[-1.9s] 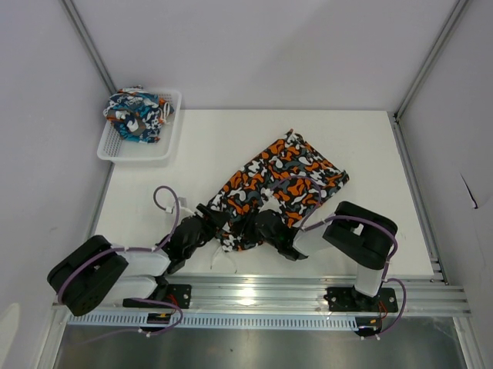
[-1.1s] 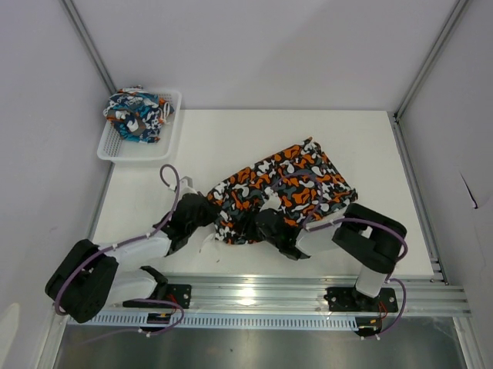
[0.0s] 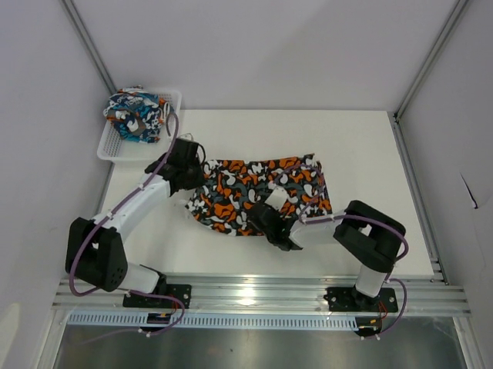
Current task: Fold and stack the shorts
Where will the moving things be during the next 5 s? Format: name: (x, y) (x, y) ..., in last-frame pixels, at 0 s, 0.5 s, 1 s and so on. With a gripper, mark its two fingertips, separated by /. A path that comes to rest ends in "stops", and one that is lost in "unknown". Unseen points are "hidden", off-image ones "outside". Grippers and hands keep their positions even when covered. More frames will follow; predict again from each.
orange camouflage shorts: (259, 194) (251, 202) (248, 204) (245, 200) (235, 192) (237, 195) (232, 198) (225, 203) (221, 203) (217, 204) (216, 204)
robot's left gripper: (203, 182)/(203, 182) (196, 175)/(196, 175) (195, 175)/(195, 175) (196, 167)/(196, 167) (194, 154)/(194, 154) (194, 163)/(194, 163) (192, 165)/(192, 165) (192, 170)/(192, 170) (186, 169)/(186, 169) (181, 171)/(181, 171) (176, 171)/(176, 171)
robot's right gripper: (252, 218)/(252, 218) (244, 211)/(248, 212) (291, 179)/(298, 182) (275, 186)/(275, 186) (240, 206)/(240, 206) (219, 208)/(219, 208) (211, 217)/(211, 217) (197, 220)/(197, 220) (192, 220)/(192, 220) (184, 222)/(184, 222) (192, 208)/(192, 208)

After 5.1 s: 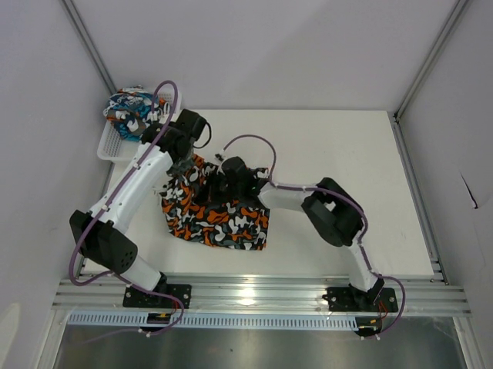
orange camouflage shorts: (216, 204) (217, 206) (223, 206) (226, 207) (228, 208) (230, 208) (235, 209) stops
robot's left gripper: (176, 171)/(176, 171) (182, 172)/(182, 172) (196, 170)/(196, 170) (219, 187)/(219, 187) (229, 196)/(229, 196) (238, 199)/(238, 199) (236, 196)/(260, 190) (223, 192)/(250, 189) (229, 208)/(253, 209) (231, 211)/(253, 215) (233, 217)/(248, 219)
robot's right gripper: (195, 202)/(195, 202) (243, 201)/(243, 201) (262, 210)/(264, 210) (263, 211)/(264, 212) (260, 210)/(262, 210) (260, 210)/(261, 210) (268, 211)/(270, 212) (273, 205)/(285, 210) (261, 201)/(276, 209) (256, 198)/(268, 202) (252, 200)/(262, 204)

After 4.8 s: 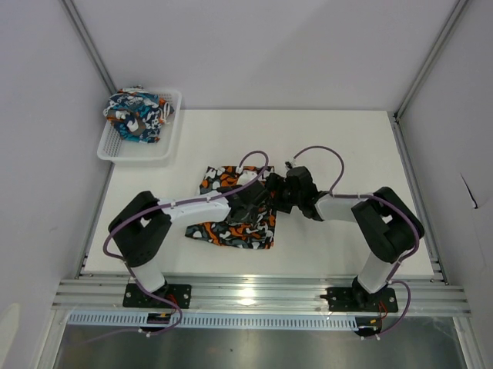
orange camouflage shorts: (236, 208) (234, 208) (236, 201) (237, 195) (237, 192) (237, 189) (237, 186) (238, 181) (239, 179) stops
robot's left gripper: (231, 214)/(249, 217) (236, 218)/(245, 220) (239, 214)/(248, 216) (247, 219)/(257, 223) (252, 222)/(265, 232) (262, 223)/(269, 231) (263, 219)/(267, 223) (264, 225)/(264, 225) (262, 219)/(268, 225) (268, 212)/(273, 218) (270, 210)/(270, 210)
robot's right gripper: (253, 200)/(268, 206) (253, 200)/(254, 201) (252, 187)/(252, 187) (253, 180)/(253, 180) (255, 180)/(255, 180) (255, 179)/(255, 179) (255, 178)/(255, 178) (256, 170)/(256, 170) stops

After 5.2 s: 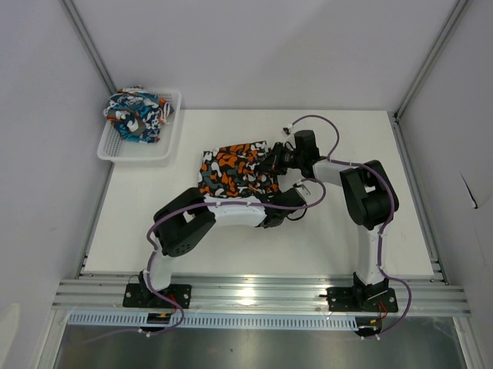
orange camouflage shorts: (239, 175) (240, 175) (241, 175) (243, 176) (243, 178) (243, 179) (243, 181) (242, 180) (241, 179) (242, 233) (249, 242)
robot's left gripper: (270, 211)/(270, 211) (271, 214)/(271, 214) (270, 214)/(270, 214) (274, 225)/(275, 226) (266, 201)/(280, 210) (198, 186)/(215, 184) (178, 191)/(195, 187) (165, 192)/(184, 187) (165, 193)/(184, 187) (183, 194)/(201, 190) (204, 209)/(220, 208)
robot's right gripper: (256, 170)/(256, 170) (257, 160)/(257, 160) (262, 169)/(263, 170) (256, 162)/(267, 169) (274, 155)/(290, 165) (243, 202)/(260, 219) (232, 211)/(241, 232) (238, 204)/(242, 217) (245, 212)/(245, 212) (277, 242)/(281, 242) (283, 221)/(303, 220)

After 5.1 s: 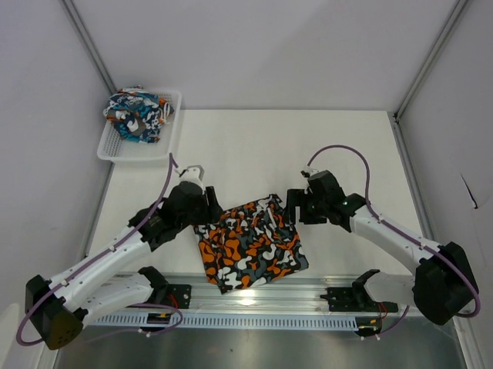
orange camouflage shorts: (250, 243) (250, 243) (250, 243) (250, 243) (250, 242) (243, 240) (238, 239) stops
robot's left gripper: (206, 211)/(222, 210) (218, 224)/(234, 225) (224, 223)/(238, 224) (225, 227)/(232, 227) (230, 222)/(230, 222) (216, 218)/(216, 218) (202, 228)/(202, 228) (195, 220)/(211, 217) (192, 235)/(211, 231) (184, 246)/(202, 239) (189, 245)/(206, 239)
robot's right gripper: (283, 220)/(303, 219) (279, 224)/(298, 219) (269, 222)/(283, 216) (267, 220)/(271, 219) (266, 216)/(266, 216) (258, 210)/(258, 210) (255, 209)/(260, 207) (253, 204)/(273, 196) (256, 220)/(274, 212) (256, 218)/(269, 212) (256, 217)/(267, 212)

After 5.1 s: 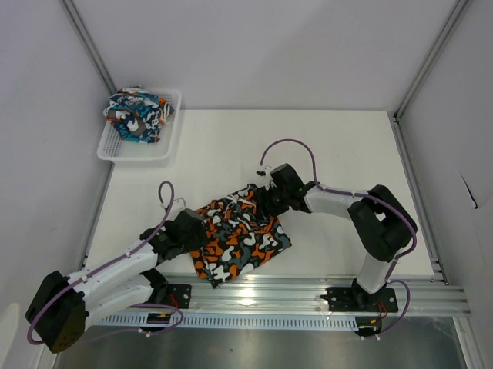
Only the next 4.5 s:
orange camouflage shorts: (236, 235) (254, 227) (295, 214) (296, 212) (297, 202) (315, 171) (339, 159) (352, 147) stops
robot's left gripper: (190, 244)/(206, 238) (211, 233)/(219, 231) (258, 213)/(268, 212) (238, 209)/(255, 207) (223, 215)/(240, 213) (218, 222)/(235, 221) (218, 225)/(235, 225) (224, 224)/(241, 224) (211, 199)/(229, 196) (167, 165)/(181, 154)
robot's right gripper: (256, 217)/(267, 212) (279, 209)/(284, 208) (312, 187)/(334, 190) (291, 215)/(316, 212) (289, 215)/(312, 211) (312, 181)/(332, 181) (341, 172)/(364, 175) (348, 157)/(370, 162) (347, 139)/(371, 146) (299, 156)/(324, 158)

